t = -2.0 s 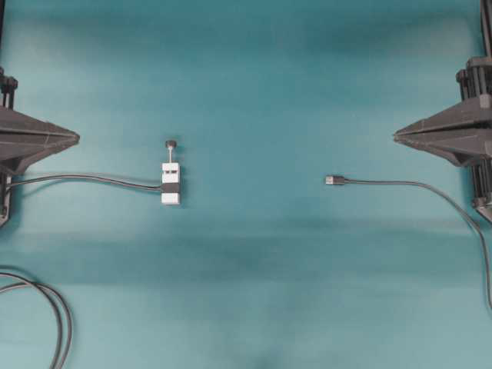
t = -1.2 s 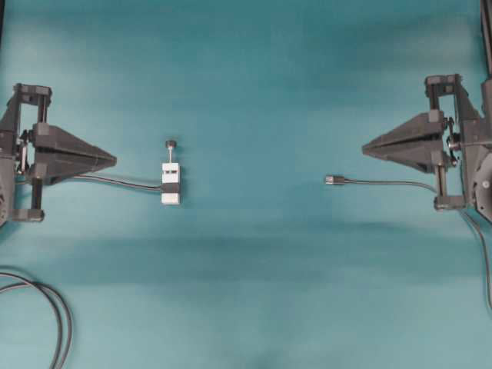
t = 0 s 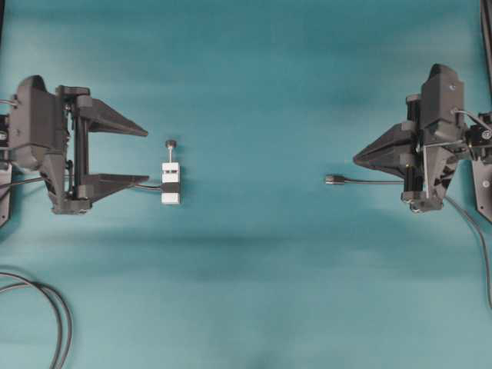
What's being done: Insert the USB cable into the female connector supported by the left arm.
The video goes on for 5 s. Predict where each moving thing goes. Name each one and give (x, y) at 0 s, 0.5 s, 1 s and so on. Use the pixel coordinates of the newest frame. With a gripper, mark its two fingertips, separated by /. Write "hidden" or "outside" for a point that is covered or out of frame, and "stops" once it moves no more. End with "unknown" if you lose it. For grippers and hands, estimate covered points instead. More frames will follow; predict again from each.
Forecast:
robot's left gripper: (145, 128)/(144, 186) (139, 135)/(138, 190) (136, 137)/(135, 191) (135, 137)/(135, 191) (134, 137)/(134, 191) (129, 139)/(129, 192) (130, 140)/(131, 191) (132, 139)/(134, 190) stops
robot's right gripper: (357, 158)/(357, 154) (361, 179)/(365, 147) (354, 186)/(356, 156) (339, 190)/(340, 160) (338, 188)/(339, 158) (338, 184)/(338, 159) (330, 184)/(330, 159) (341, 188)/(340, 163) (346, 178)/(347, 154) (345, 178)/(347, 154) (338, 180)/(340, 155)

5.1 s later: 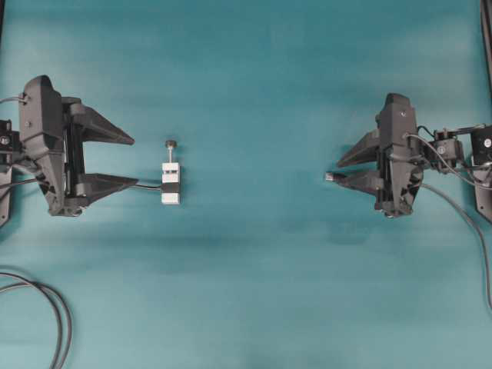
black USB cable plug: (335, 178) (336, 178) (335, 175) (332, 177) (330, 178) (330, 178) (330, 178) (330, 178) (329, 173) (328, 172) (305, 172)
robot's left gripper: (134, 136)/(137, 187) (134, 136)/(137, 187) (134, 137)/(136, 188) (132, 138)/(134, 189) (126, 141)/(129, 190) (123, 142)/(125, 192) stops
robot's right gripper: (339, 182)/(340, 158) (343, 184)/(344, 160) (342, 182)/(343, 164) (338, 182)/(339, 164) (316, 172)/(315, 165) (337, 169)/(338, 155) (341, 183)/(345, 154) (334, 186)/(337, 158) (331, 184)/(334, 163) (330, 184)/(332, 168) (305, 183)/(305, 171)

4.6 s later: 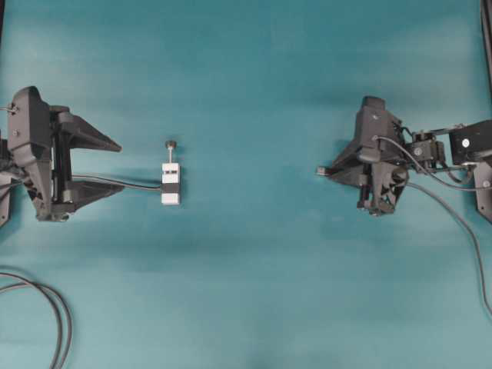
black USB cable plug: (327, 172) (297, 172) (272, 170) (249, 174) hidden hidden hidden hidden hidden hidden hidden
robot's left gripper: (122, 143)/(124, 193) (120, 146)/(122, 195) (128, 157)/(128, 205) (140, 165)/(139, 212) (150, 166)/(148, 209) (152, 168)/(151, 202) (157, 167)/(155, 197) (161, 167)/(160, 197) stops
robot's right gripper: (329, 183)/(330, 168) (295, 182)/(295, 169) (272, 174)/(272, 160) (249, 184)/(249, 170) (233, 184)/(234, 171) (215, 185)/(215, 172) (202, 185)/(203, 172) (198, 187)/(199, 174) (192, 187)/(193, 174) (190, 191)/(190, 179) (190, 195)/(190, 182)

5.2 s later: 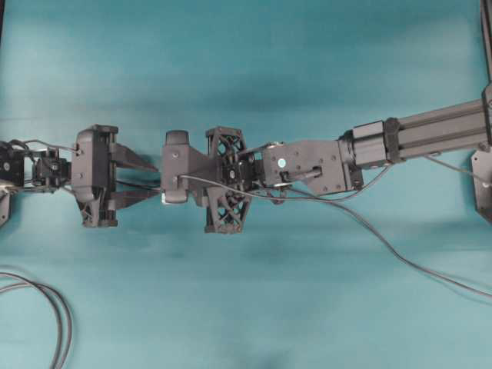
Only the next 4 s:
robot's left gripper: (163, 166)/(162, 196) (164, 166)/(162, 196) (168, 165)/(167, 196) (169, 166)/(168, 196) (172, 167)/(171, 197) (173, 168)/(172, 198) (174, 167)/(173, 198) (175, 164)/(174, 196) (139, 162)/(137, 195)
robot's right gripper: (189, 193)/(189, 180) (187, 192)/(187, 179) (184, 193)/(185, 180) (182, 190)/(183, 178) (177, 189)/(177, 177) (175, 191)/(175, 178) (178, 191)/(177, 178) (185, 198)/(184, 160) (218, 192)/(218, 154)

